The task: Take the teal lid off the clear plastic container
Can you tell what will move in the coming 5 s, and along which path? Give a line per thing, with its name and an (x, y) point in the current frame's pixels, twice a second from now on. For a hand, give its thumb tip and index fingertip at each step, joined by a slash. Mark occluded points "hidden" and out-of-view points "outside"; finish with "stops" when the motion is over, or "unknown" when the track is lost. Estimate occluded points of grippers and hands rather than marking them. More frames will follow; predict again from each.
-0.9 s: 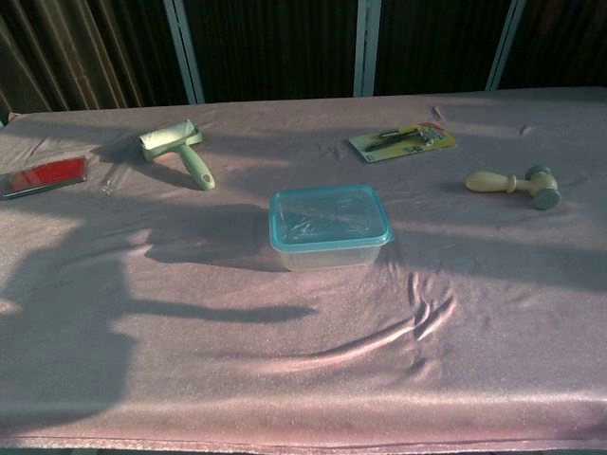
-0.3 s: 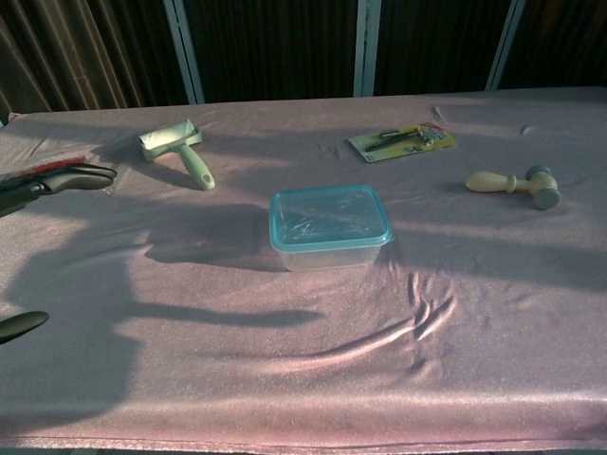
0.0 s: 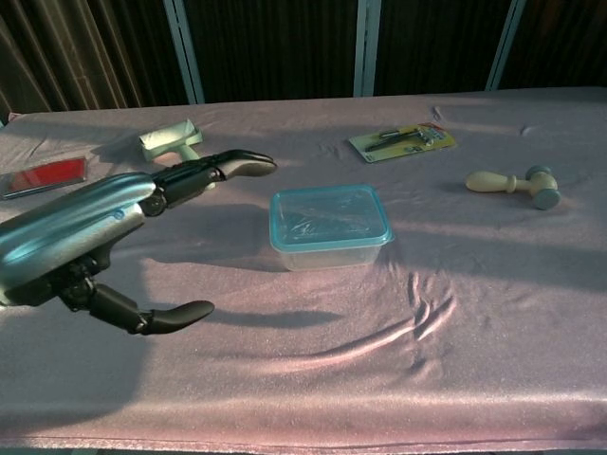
teal plastic lid: (329, 217) (329, 217) (329, 217) (330, 214) (333, 214) (354, 236) (365, 250) (361, 251) (358, 251) (357, 250) (352, 247)
clear plastic container: (328, 230) (328, 230) (328, 230) (329, 226) (332, 226) (352, 249) (362, 264) (359, 264) (356, 264) (355, 264) (351, 261)
left robot hand: (213, 306)/(276, 167) (333, 275)/(374, 172) (305, 257)/(334, 175) (309, 259)/(333, 180) (315, 262)/(334, 180) (330, 289)/(357, 199) (337, 305)/(368, 211) (331, 305)/(364, 211) (329, 304)/(362, 211) (328, 304)/(361, 210) (324, 303)/(356, 210)
right robot hand: outside outside outside outside outside (585, 292)/(506, 188) (491, 286)/(451, 236) (430, 291)/(412, 261) (420, 290)/(406, 267) (416, 286)/(403, 262) (410, 275)/(401, 252)

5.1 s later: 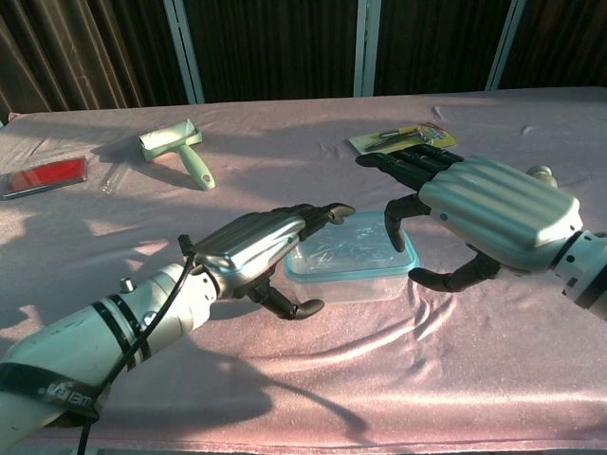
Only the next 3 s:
teal plastic lid: (351, 246) (345, 238) (348, 233) (359, 223) (404, 185) (507, 171) (550, 222)
clear plastic container: (350, 261) (351, 265) (352, 269) (355, 265) (363, 254) (371, 249) (371, 249)
left robot hand: (323, 302)/(355, 210) (321, 308)/(355, 215) (321, 311)/(357, 215) (314, 299)/(350, 204) (283, 247)/(307, 166) (221, 228)/(248, 146) (176, 251)/(210, 161)
right robot hand: (409, 273)/(400, 250) (395, 229)/(387, 219) (384, 233)/(378, 218) (392, 222)/(394, 211) (432, 190)/(434, 178) (530, 169)/(536, 160) (572, 235)/(569, 227)

